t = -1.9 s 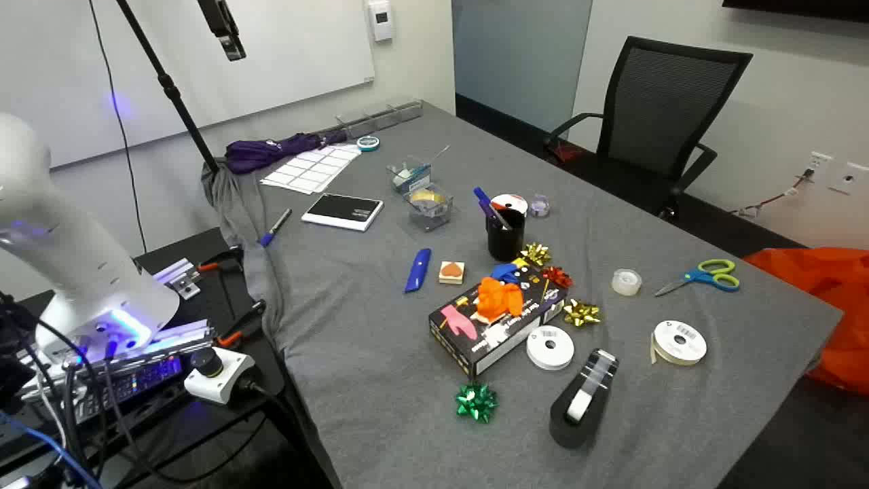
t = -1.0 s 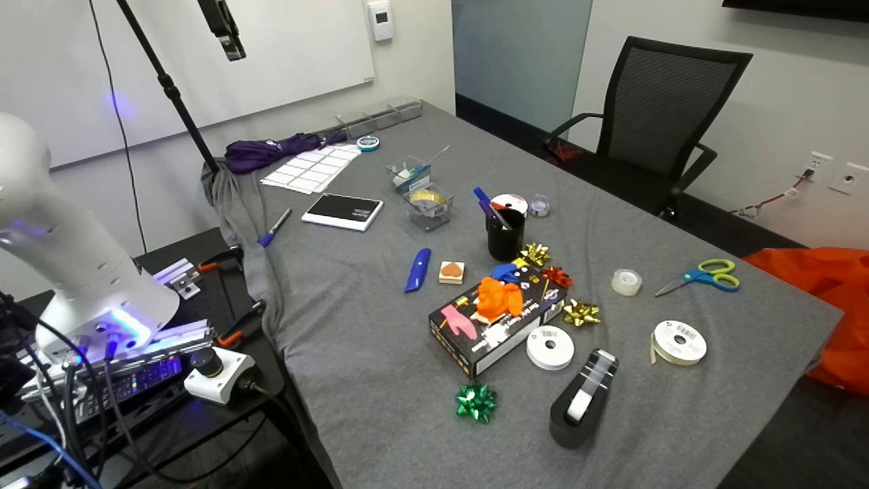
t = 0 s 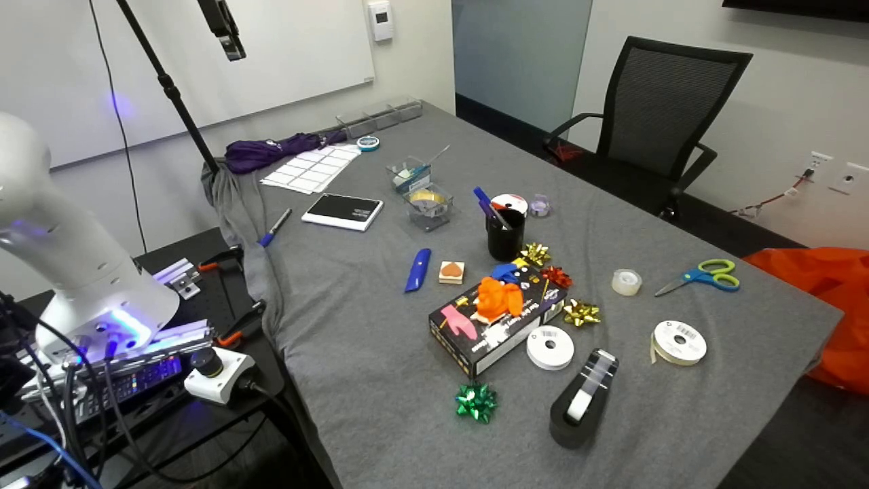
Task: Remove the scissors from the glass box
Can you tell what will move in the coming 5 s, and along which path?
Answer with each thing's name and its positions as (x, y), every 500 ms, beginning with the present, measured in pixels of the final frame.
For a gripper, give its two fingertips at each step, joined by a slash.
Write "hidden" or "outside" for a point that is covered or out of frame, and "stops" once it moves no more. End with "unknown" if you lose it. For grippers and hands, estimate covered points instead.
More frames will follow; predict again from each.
gripper: (237, 57)/(242, 55) (237, 57)/(242, 55) (237, 57)/(242, 55) (266, 59)/(270, 57) (314, 65)/(315, 57) (344, 66)/(342, 56) (351, 65)/(348, 54) (366, 73)/(364, 60) (400, 90)/(398, 73) (420, 111)/(419, 93) (434, 121)/(434, 105)

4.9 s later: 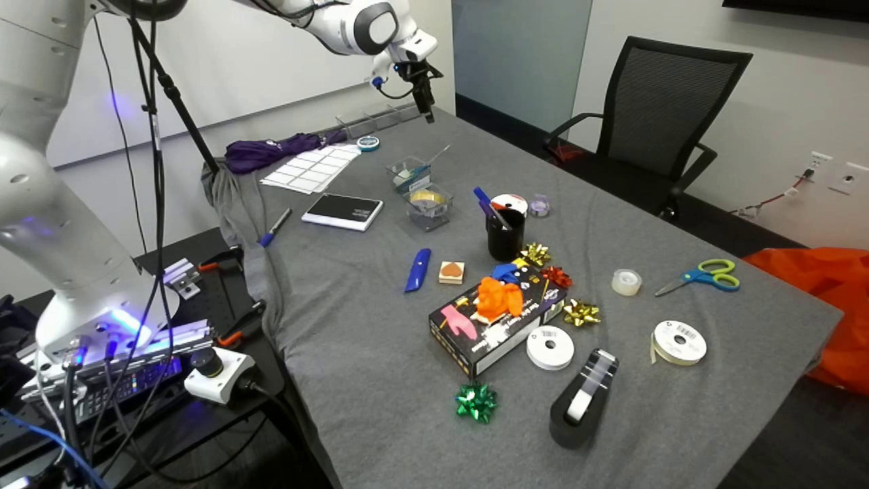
blue and green scissors: (418, 167) (418, 167) (418, 167) (418, 167) (418, 167) (418, 167) (418, 167) (419, 167) (421, 164) (424, 153) (425, 141)
gripper: (432, 120)/(432, 104) (440, 134)/(439, 120) (444, 141)/(442, 129) (447, 142)/(445, 130) (444, 148)/(442, 137) (434, 163)/(434, 151) (434, 170)/(435, 162) (436, 168)/(436, 166) (437, 165)/(437, 163) (439, 153)/(439, 150) (439, 137)/(439, 134)

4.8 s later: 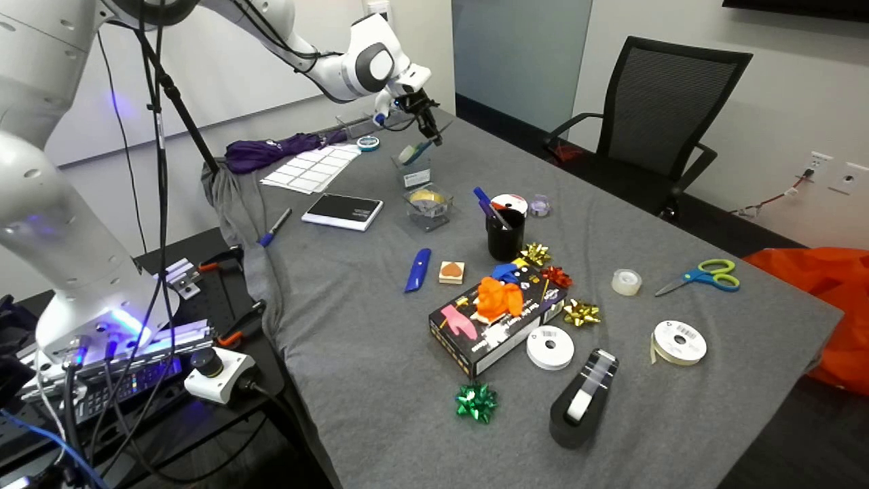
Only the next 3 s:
blue and green scissors: (425, 145) (425, 135) (425, 125) (404, 147) (379, 174) (364, 190) (349, 203)
gripper: (439, 143)/(439, 140) (439, 130)/(438, 127) (441, 119)/(440, 116) (430, 139)/(429, 136) (401, 170)/(400, 168) (374, 204)/(373, 201) (368, 208)/(367, 201)

